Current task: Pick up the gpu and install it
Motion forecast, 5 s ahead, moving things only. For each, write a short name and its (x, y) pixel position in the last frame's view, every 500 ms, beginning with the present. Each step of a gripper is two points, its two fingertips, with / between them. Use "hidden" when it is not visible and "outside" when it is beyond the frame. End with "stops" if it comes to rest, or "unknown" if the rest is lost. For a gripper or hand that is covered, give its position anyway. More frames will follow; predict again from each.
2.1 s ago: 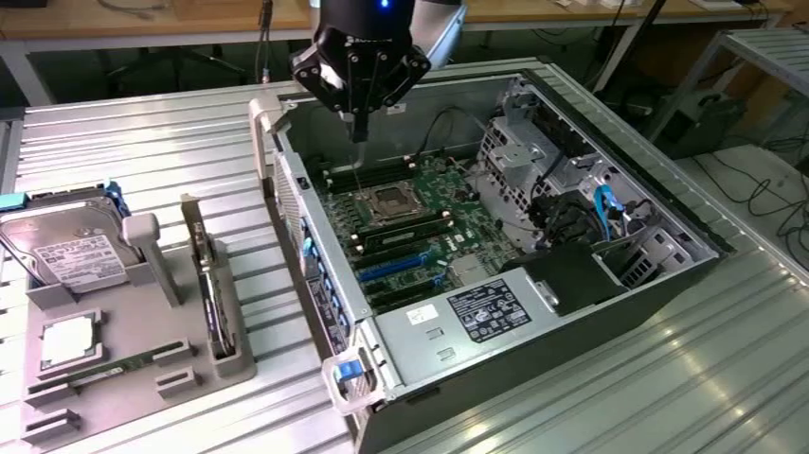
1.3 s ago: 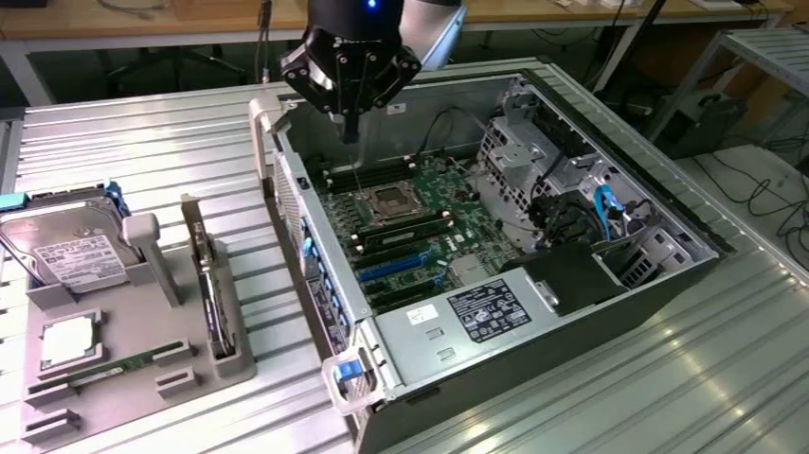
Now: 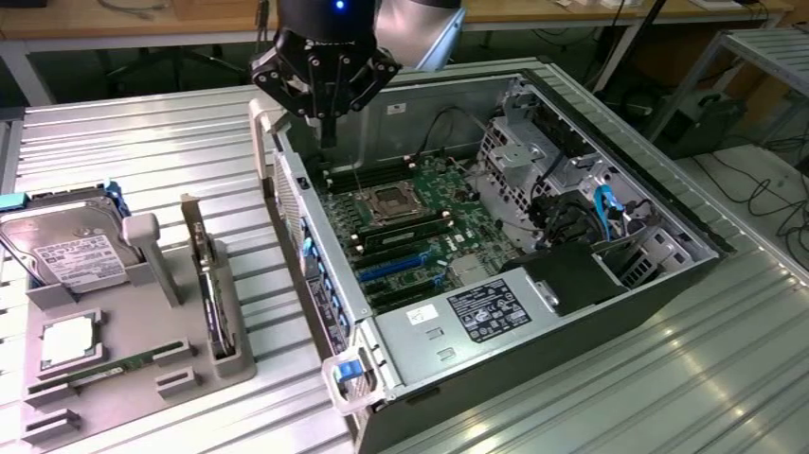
gripper: (326, 141)/(326, 141) (321, 142)/(320, 142) (315, 143)/(315, 143) (309, 144)/(309, 144) (304, 145)/(303, 145) (298, 146)/(298, 146) (293, 147)/(292, 147) (287, 148)/(287, 148) (281, 149)/(281, 149) (274, 151)/(273, 151) (267, 152)/(267, 152)

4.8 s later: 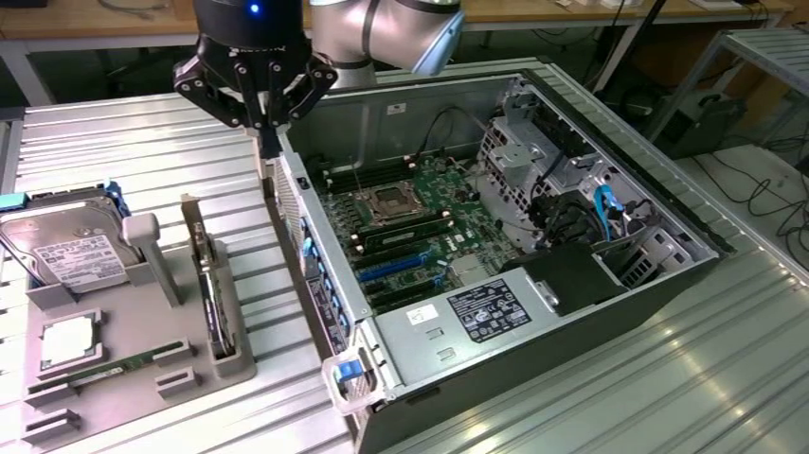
gripper: (270, 151)/(269, 151) (263, 153)/(263, 153) (256, 154)/(255, 154) (247, 156)/(246, 156) (237, 158)/(237, 158) (225, 161)/(224, 161) (218, 163)/(217, 163) (211, 164)/(211, 164) (205, 166)/(204, 166) (198, 167)/(197, 167) (188, 170)/(187, 170)

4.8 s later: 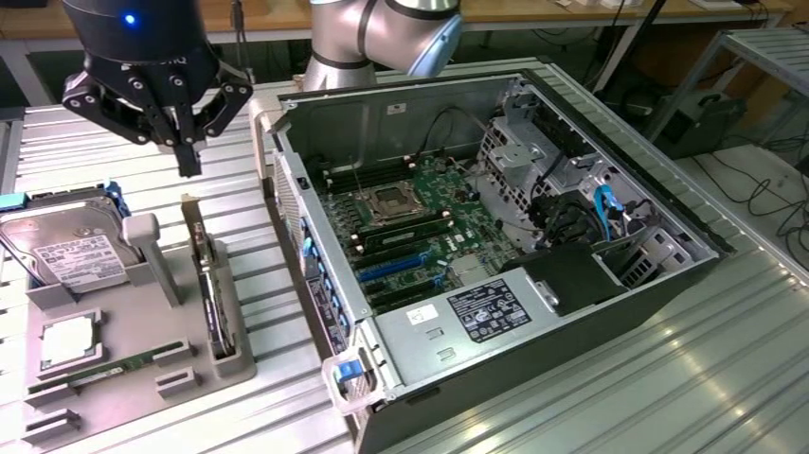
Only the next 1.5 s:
gripper: (192, 169)/(191, 169) (183, 171)/(182, 171) (176, 175)/(175, 176) (172, 183)/(171, 183)

